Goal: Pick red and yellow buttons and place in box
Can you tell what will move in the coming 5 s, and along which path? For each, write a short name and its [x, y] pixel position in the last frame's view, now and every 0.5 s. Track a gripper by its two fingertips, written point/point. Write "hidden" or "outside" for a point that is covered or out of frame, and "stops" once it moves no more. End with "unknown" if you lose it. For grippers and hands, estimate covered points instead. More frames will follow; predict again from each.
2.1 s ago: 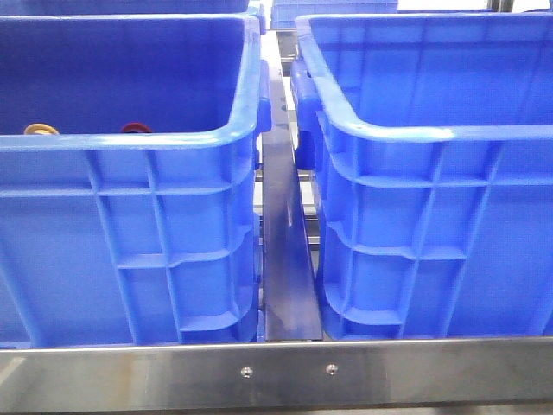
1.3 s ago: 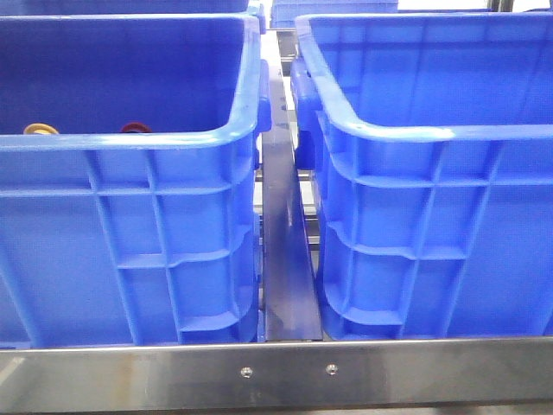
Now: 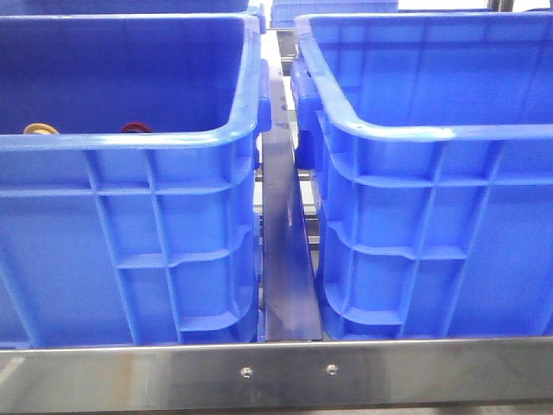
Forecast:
left gripper: outside outside [32, 78]/[113, 67] [78, 144]/[157, 133] [76, 169]/[156, 159] outside outside outside outside outside outside

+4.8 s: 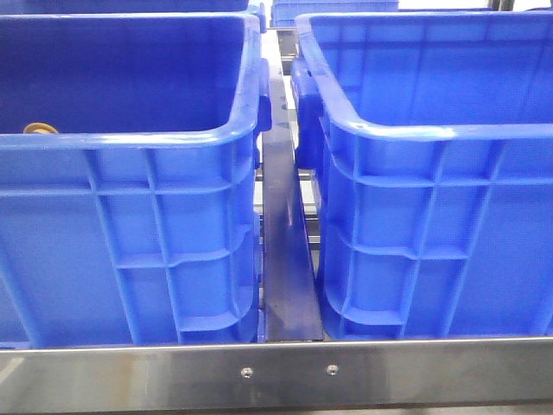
red push button: hidden hidden hidden hidden hidden hidden [498, 49] [450, 119] hidden hidden [454, 126]
right gripper: outside outside outside outside outside outside [494, 21]/[519, 24] [434, 101]/[460, 104] [425, 116]/[451, 119] outside outside

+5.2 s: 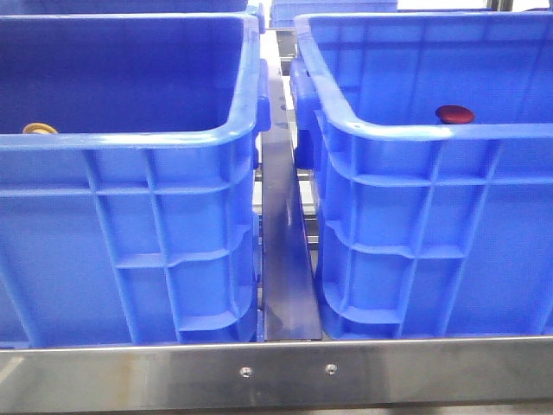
left gripper: outside outside outside outside [0, 98]/[20, 87] [0, 160]/[67, 150] [4, 174]/[65, 168] [36, 169]/[55, 166] outside outside outside

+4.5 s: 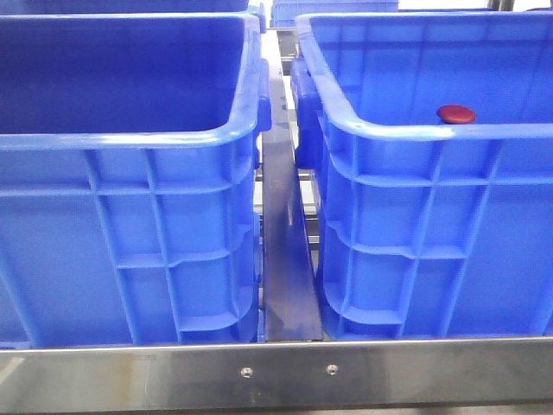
yellow push button: hidden hidden [286, 1] [281, 4] [280, 4] [282, 3] [292, 4] [362, 1] hidden hidden hidden

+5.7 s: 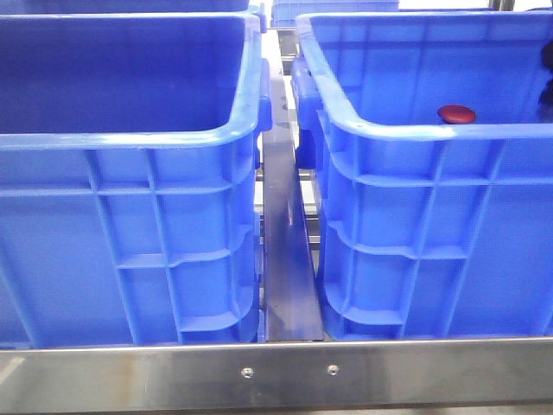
yellow push button: [551, 112] [535, 120] [532, 127] hidden hidden [540, 121] stops
right gripper: [542, 100]/[551, 103] [517, 105]/[543, 107] [512, 110]/[539, 113] [508, 113]/[544, 118] outside outside outside outside outside outside outside

